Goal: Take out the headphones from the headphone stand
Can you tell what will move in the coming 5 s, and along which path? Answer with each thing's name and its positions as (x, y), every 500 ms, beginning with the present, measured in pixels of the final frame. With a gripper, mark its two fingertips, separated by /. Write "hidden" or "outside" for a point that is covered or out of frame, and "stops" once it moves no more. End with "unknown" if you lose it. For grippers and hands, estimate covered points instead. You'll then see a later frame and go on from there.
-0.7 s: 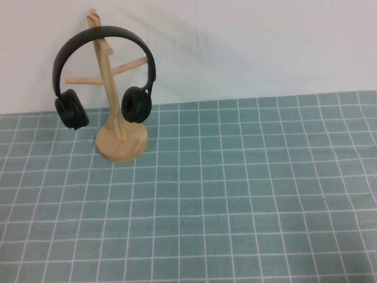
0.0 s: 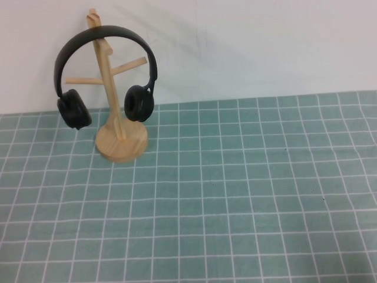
black headphones: (106, 77) (106, 77) (106, 77) (107, 77) (108, 76) (107, 77) (106, 77) (106, 77) (107, 78) (119, 91) (155, 154)
robot's left gripper: outside outside outside (16, 133)/(16, 133) (70, 83)/(70, 83) (62, 45)/(90, 73) (50, 35)/(78, 63) (57, 34)/(79, 56) (73, 43)/(76, 46) (51, 22)/(54, 24) (97, 156)/(101, 157)

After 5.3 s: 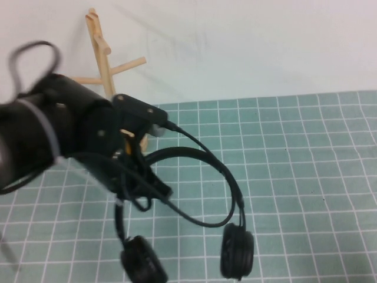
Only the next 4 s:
black headphones: (184, 216) (193, 222) (198, 227) stops
robot's left gripper: (135, 189)/(138, 190) (156, 199)/(158, 200) (156, 189)/(172, 200) (165, 189)/(167, 190) (125, 205)/(125, 205) (83, 179)/(83, 179) outside outside outside

